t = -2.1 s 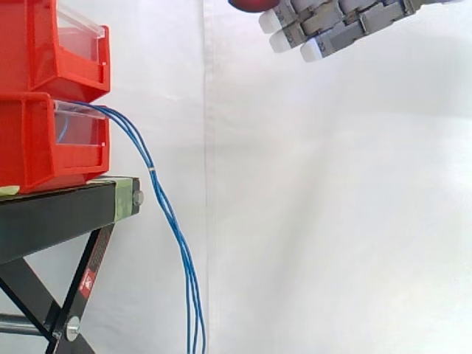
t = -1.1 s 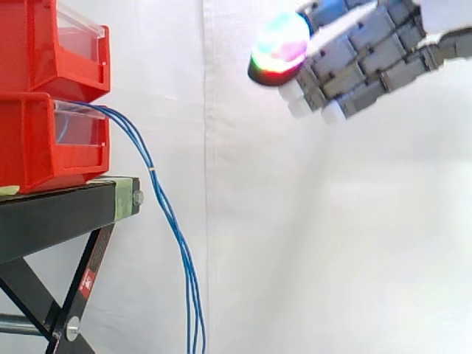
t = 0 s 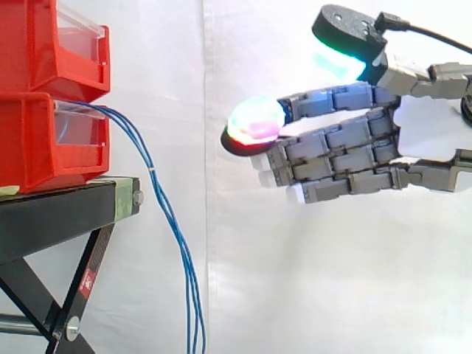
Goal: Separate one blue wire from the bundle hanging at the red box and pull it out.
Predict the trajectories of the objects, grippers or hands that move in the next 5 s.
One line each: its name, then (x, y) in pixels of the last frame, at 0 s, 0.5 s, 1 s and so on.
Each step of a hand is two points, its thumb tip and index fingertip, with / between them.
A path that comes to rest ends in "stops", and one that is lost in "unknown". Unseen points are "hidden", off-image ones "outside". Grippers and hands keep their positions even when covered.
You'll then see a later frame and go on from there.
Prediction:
five-fingered robot hand: (319, 56)/(240, 124) (302, 84)/(231, 142) (284, 115)/(221, 164) (258, 158)/(209, 200) (213, 193)/(175, 229) (164, 200)/(124, 237) (145, 181)/(99, 225) (149, 168)/(103, 215) (157, 164)/(114, 210) (166, 161)/(126, 205) (164, 160)/(131, 199)

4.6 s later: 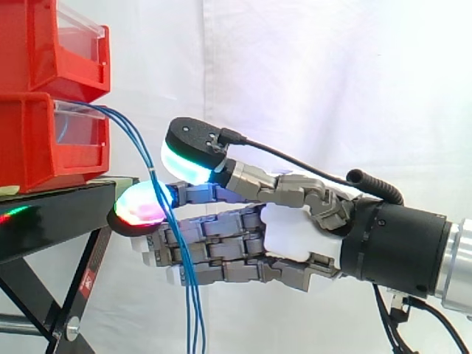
blue wire bundle: (167, 209) (167, 209) (170, 208) (171, 208) (173, 208) (174, 208) (174, 208) (174, 207) (175, 206) (173, 206) (190, 199)
five-fingered robot hand: (167, 160)/(128, 204) (163, 161)/(132, 198) (159, 156)/(135, 192) (158, 155)/(137, 190) (159, 161)/(140, 190) (159, 165)/(142, 191) (158, 166)/(141, 191) (158, 164)/(141, 188) (156, 161)/(139, 184) (153, 160)/(136, 183) (151, 128)/(135, 150)

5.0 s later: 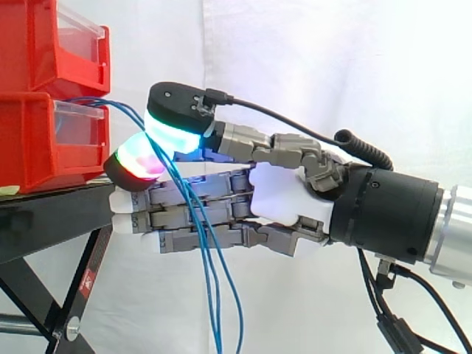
blue wire bundle: (190, 199) (202, 195) (215, 191) (223, 190) (232, 188) (239, 187) (240, 188) (238, 188) (238, 188) (243, 185) (255, 172)
five-fingered robot hand: (151, 128)/(135, 150) (160, 120)/(144, 144) (169, 113)/(153, 139) (173, 111)/(158, 139) (174, 114)/(160, 141) (175, 119)/(161, 146) (175, 122)/(162, 148) (175, 122)/(162, 148) (175, 122)/(161, 148) (175, 122)/(161, 148) (179, 113)/(167, 138)

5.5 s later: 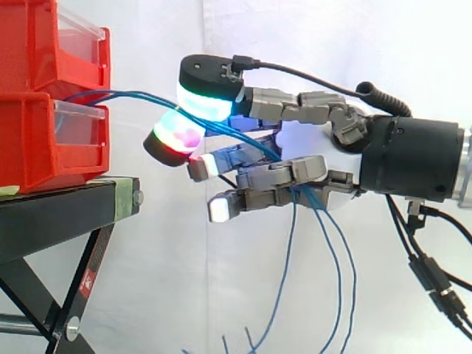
blue wire bundle: (271, 156) (288, 152) (288, 152) (287, 152) (288, 149) (292, 134) (296, 119) (299, 122) (301, 126) stops
five-fingered robot hand: (184, 100)/(174, 125) (196, 104)/(190, 129) (198, 105)/(191, 131) (198, 105)/(191, 131) (199, 102)/(193, 127) (203, 89)/(196, 113) (207, 76)/(200, 100) (209, 77)/(203, 103) (211, 78)/(205, 106) (212, 80)/(206, 109) (212, 84)/(206, 109)

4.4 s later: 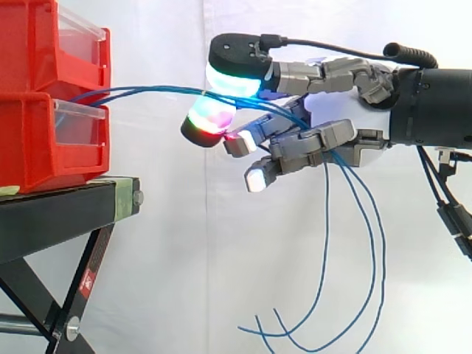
five-fingered robot hand: (212, 79)/(206, 109) (212, 83)/(206, 109) (212, 87)/(206, 110) (212, 90)/(206, 110) (212, 91)/(206, 110) (212, 88)/(207, 112) (213, 80)/(208, 112) (214, 80)/(210, 112) (213, 89)/(211, 114) (214, 100)/(211, 115) (215, 101)/(210, 114)

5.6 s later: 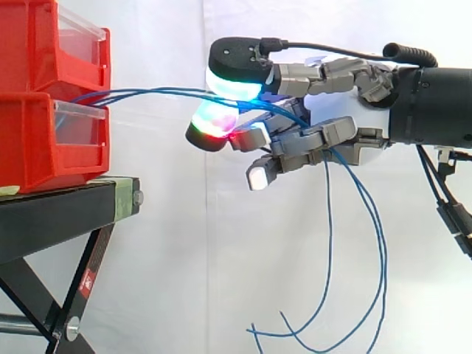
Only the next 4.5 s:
blue wire bundle: (305, 128) (305, 128) (302, 125) (302, 125) (302, 125) (302, 124) (303, 122) (304, 122) (302, 119) (300, 118)
five-fingered robot hand: (213, 83)/(211, 113) (212, 88)/(211, 113) (213, 99)/(209, 113) (213, 93)/(210, 112) (213, 87)/(210, 111) (212, 79)/(211, 108) (212, 76)/(212, 106) (211, 79)/(212, 106) (210, 79)/(209, 103) (209, 80)/(207, 101)

